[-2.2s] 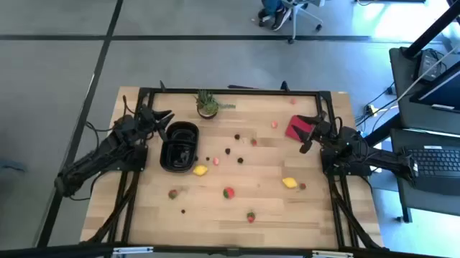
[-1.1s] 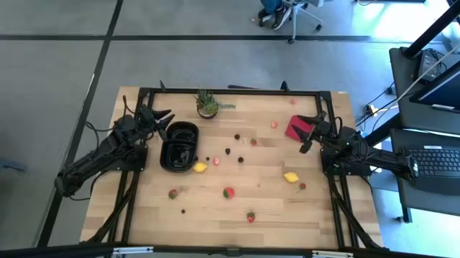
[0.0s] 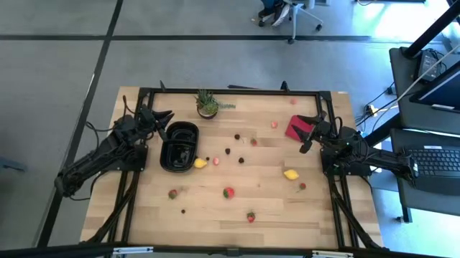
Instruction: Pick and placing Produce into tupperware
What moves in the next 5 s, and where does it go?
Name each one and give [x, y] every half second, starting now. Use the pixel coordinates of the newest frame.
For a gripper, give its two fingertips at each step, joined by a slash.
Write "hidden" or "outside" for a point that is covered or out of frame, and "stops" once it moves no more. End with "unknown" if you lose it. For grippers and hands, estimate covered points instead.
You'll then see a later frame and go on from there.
robot's left gripper: [172, 112]/[174, 114] [173, 113]/[174, 114] [173, 113]/[173, 114] [173, 113]/[173, 113] [173, 113]/[174, 114] [171, 110]/[175, 115] [169, 108]/[177, 118] [174, 112]/[179, 123] [174, 129]/[170, 145] [188, 129]/[185, 144] [192, 130]/[194, 144]

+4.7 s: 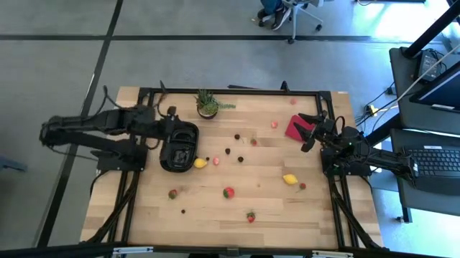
robot's left gripper: [192, 130]/[191, 145] [188, 143]/[193, 155] [170, 177]/[182, 184] [168, 191]/[180, 196] [167, 192]/[178, 195] [169, 195]/[180, 198] [172, 194]/[179, 196] [181, 199]/[186, 201] [209, 163]/[212, 167] [187, 133]/[192, 136] [185, 130]/[191, 134]

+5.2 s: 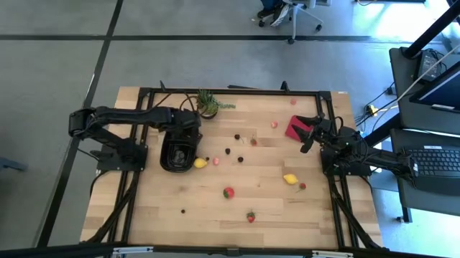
robot's left gripper: [186, 132]/[191, 135] [202, 146]/[205, 153] [203, 151]/[207, 163] [208, 146]/[210, 160] [206, 150]/[207, 163] [202, 156]/[202, 169] [198, 156]/[199, 169] [198, 157]/[199, 169] [199, 157]/[201, 168] stops

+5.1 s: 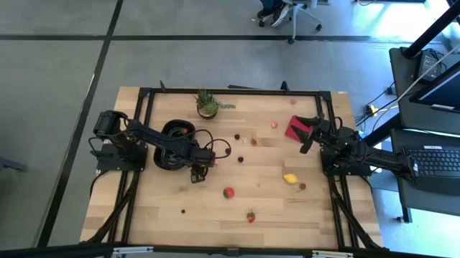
robot's left gripper: [200, 160]/[201, 168] [188, 154]/[191, 163] [169, 152]/[175, 160] [164, 153]/[171, 162] [172, 145]/[179, 156] [200, 147]/[201, 159] [197, 150]/[197, 161] [193, 151]/[194, 163] stops

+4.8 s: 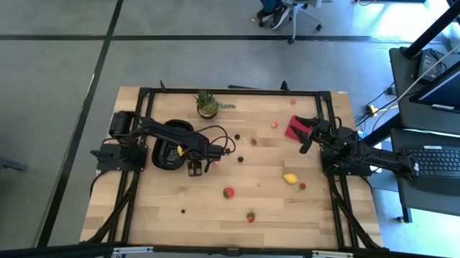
robot's left gripper: [193, 154]/[194, 162] [192, 157]/[192, 162] [199, 166]/[199, 169] [187, 153]/[188, 157] [171, 143]/[173, 146] [167, 149]/[170, 152] [168, 151]/[173, 158] [185, 170]/[187, 182] [189, 194]/[191, 205] [186, 202]/[188, 213] [184, 205]/[186, 216]

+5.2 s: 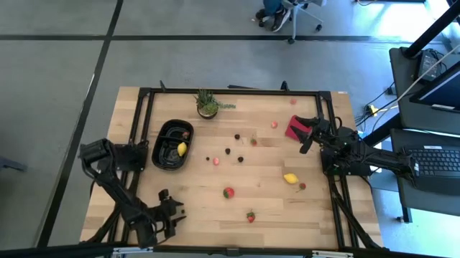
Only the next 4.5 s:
robot's left gripper: [184, 204]/[186, 215] [183, 204]/[186, 215] [184, 205]/[187, 216] [185, 205]/[187, 217] [185, 206]/[187, 217] [185, 207]/[186, 215] [184, 209]/[185, 214] [186, 208]/[186, 210] [183, 173]/[184, 174] [171, 157]/[174, 159]

